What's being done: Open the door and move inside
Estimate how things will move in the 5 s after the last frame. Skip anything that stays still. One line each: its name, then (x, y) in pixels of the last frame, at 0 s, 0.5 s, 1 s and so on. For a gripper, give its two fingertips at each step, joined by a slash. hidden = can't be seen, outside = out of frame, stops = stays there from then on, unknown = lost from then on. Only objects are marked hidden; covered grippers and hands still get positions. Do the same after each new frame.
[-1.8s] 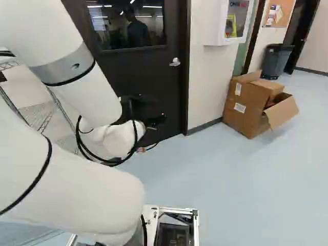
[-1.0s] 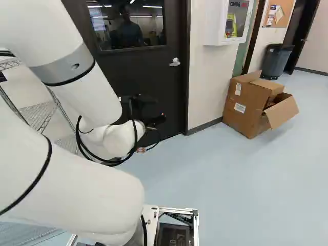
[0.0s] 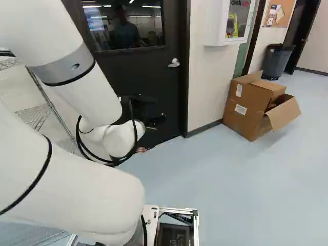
dark door with window and lever handle: (127, 70) (123, 71) (119, 73) (114, 74) (112, 76) (110, 78) (105, 79) stops
black robot gripper: (158, 114)/(166, 118) (158, 114)/(166, 118) (158, 114)/(166, 118) (158, 114)/(166, 118) (158, 114)/(166, 118) (158, 114)/(166, 118) (158, 114)/(166, 118) (158, 114)/(166, 118) (158, 112)/(167, 116) (159, 107)/(168, 111) (161, 100)/(169, 104)

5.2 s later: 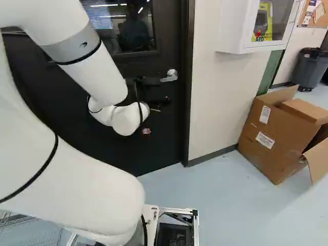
black robot gripper: (161, 96)/(170, 100) (163, 88)/(171, 92) (165, 80)/(172, 84) (166, 74)/(173, 76) (166, 70)/(174, 72) (166, 70)/(173, 71) (166, 71)/(173, 71) (165, 74)/(172, 74) (164, 79)/(171, 80) (165, 84)/(172, 85) (166, 89)/(173, 90)

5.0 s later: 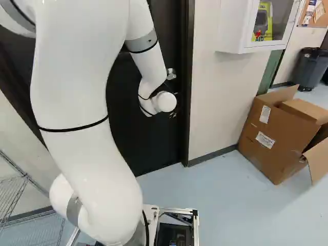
dark door with window and lever handle: (102, 79) (102, 79) (101, 79) (101, 79) (100, 79) (99, 78) (96, 78) (95, 77) stops
black robot gripper: (166, 89)/(173, 90) (166, 91)/(173, 92) (165, 91)/(172, 92) (163, 89)/(171, 90) (162, 87)/(169, 88) (161, 85)/(167, 86) (160, 84)/(166, 85) (158, 83)/(163, 84) stops

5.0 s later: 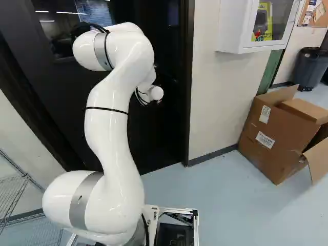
black robot gripper: (155, 84)/(161, 85) (155, 84)/(161, 86) (154, 85)/(161, 87) (153, 86)/(161, 89) (153, 88)/(161, 91) (154, 92)/(162, 95) (155, 96)/(162, 100) (155, 100)/(163, 104) stops

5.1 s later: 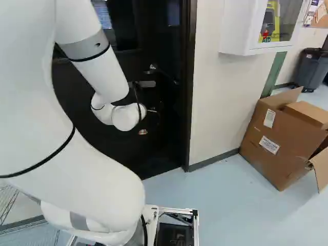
black robot gripper: (155, 100)/(163, 105) (155, 100)/(163, 105) (155, 100)/(163, 105) (155, 100)/(163, 105) (155, 100)/(163, 104) (155, 99)/(163, 103) (155, 97)/(163, 101) (154, 95)/(162, 99) (153, 93)/(160, 97) (151, 92)/(158, 95) (148, 90)/(155, 94)

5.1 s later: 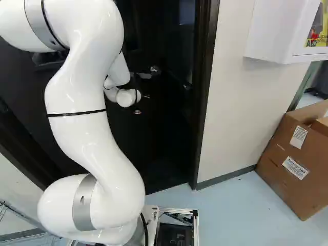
dark door with window and lever handle: (89, 83) (87, 83) (84, 82) (82, 82) (79, 81) (76, 81) (72, 81) stops
black robot gripper: (148, 90)/(154, 94) (144, 90)/(150, 93) (140, 89)/(147, 93) (137, 89)/(143, 92) (133, 89)/(139, 92) (129, 89)/(135, 92) (124, 89)/(130, 93) (122, 90)/(128, 94) (120, 91)/(127, 94) (118, 91)/(124, 94) (115, 91)/(121, 95)

